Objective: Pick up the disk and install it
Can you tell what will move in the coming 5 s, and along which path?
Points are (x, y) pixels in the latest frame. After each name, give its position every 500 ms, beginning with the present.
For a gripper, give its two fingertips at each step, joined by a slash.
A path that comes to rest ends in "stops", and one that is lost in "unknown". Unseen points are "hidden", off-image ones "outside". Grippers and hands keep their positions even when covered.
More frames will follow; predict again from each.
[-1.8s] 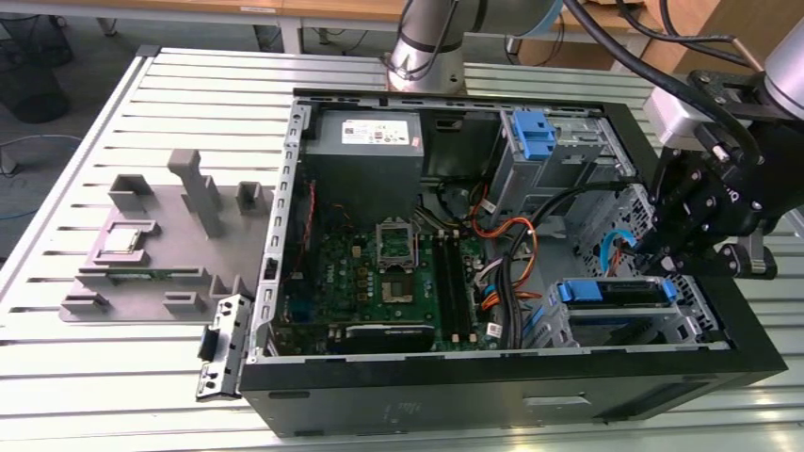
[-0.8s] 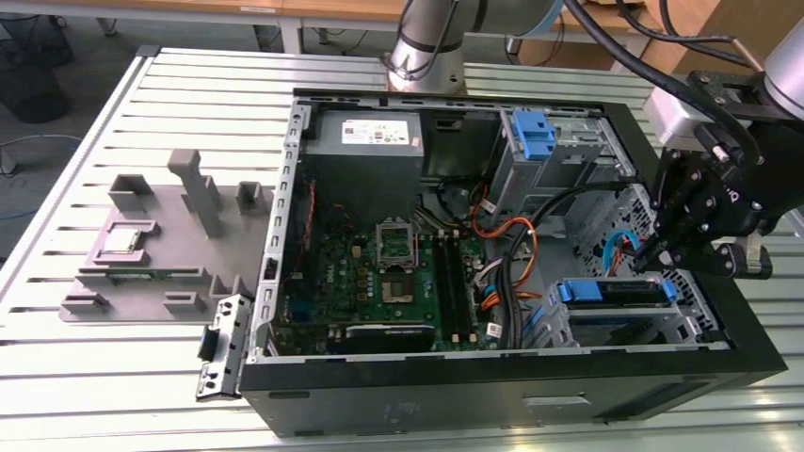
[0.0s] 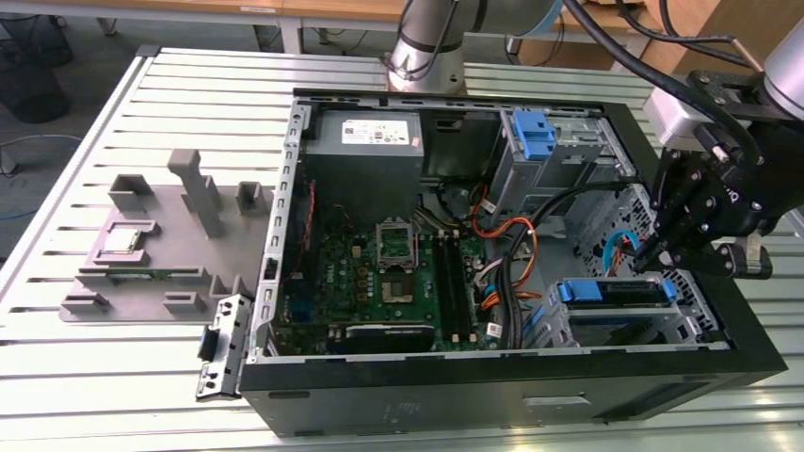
gripper: (656, 256)/(658, 262) (655, 256)/(658, 262) (650, 256)/(652, 262) (644, 257)/(646, 263) (642, 257)/(644, 263) stops

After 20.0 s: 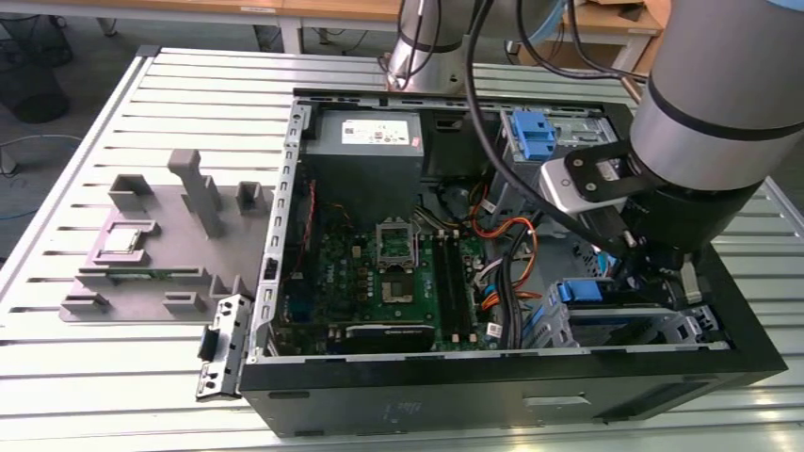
gripper: (631, 277)/(634, 283) (630, 277)/(634, 284) (629, 273)/(636, 287) (627, 269)/(638, 290) (631, 264)/(643, 285) (637, 257)/(649, 278) (642, 250)/(654, 271) (642, 250)/(654, 271) (625, 254)/(637, 275) (608, 256)/(619, 277) (592, 258)/(602, 279)

